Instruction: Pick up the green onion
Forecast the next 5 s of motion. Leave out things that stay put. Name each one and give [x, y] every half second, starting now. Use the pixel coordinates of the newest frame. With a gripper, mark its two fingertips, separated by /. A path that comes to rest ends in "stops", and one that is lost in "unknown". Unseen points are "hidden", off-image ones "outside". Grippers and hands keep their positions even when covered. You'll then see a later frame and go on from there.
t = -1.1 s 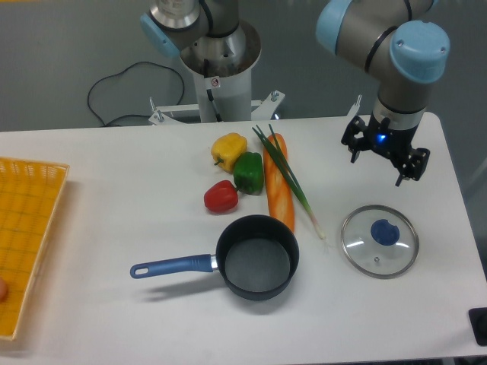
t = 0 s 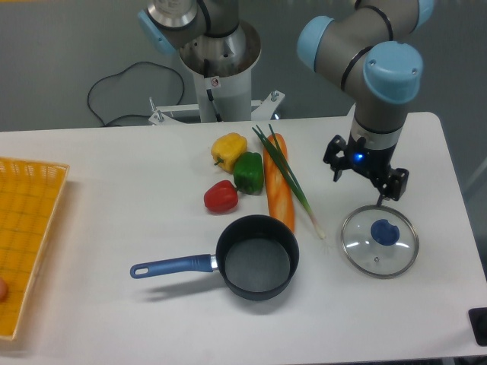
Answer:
gripper: [381, 202]/[341, 180] [344, 179]/[304, 164] [343, 168]/[301, 163] [335, 175]/[296, 174] [325, 177]/[287, 177] [315, 178]/[278, 177] [314, 176]/[278, 173] [313, 176]/[278, 171] [311, 177]/[277, 172] [306, 178]/[281, 174] [305, 178]/[282, 174]

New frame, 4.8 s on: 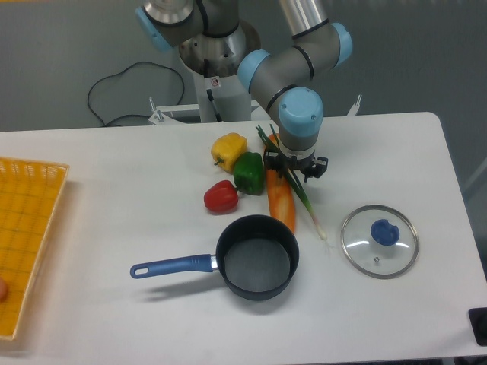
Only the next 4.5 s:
green onion: [293, 180] [296, 182] [301, 184] [306, 186] [311, 188] [294, 195] [260, 198] [258, 205] stops
gripper: [305, 178]/[282, 174] [301, 178]/[286, 176] [295, 177]/[293, 177] [304, 175]/[302, 174] [314, 168]/[311, 167] [299, 179]/[295, 178] [261, 172]/[258, 171] [264, 178]/[261, 177] stops

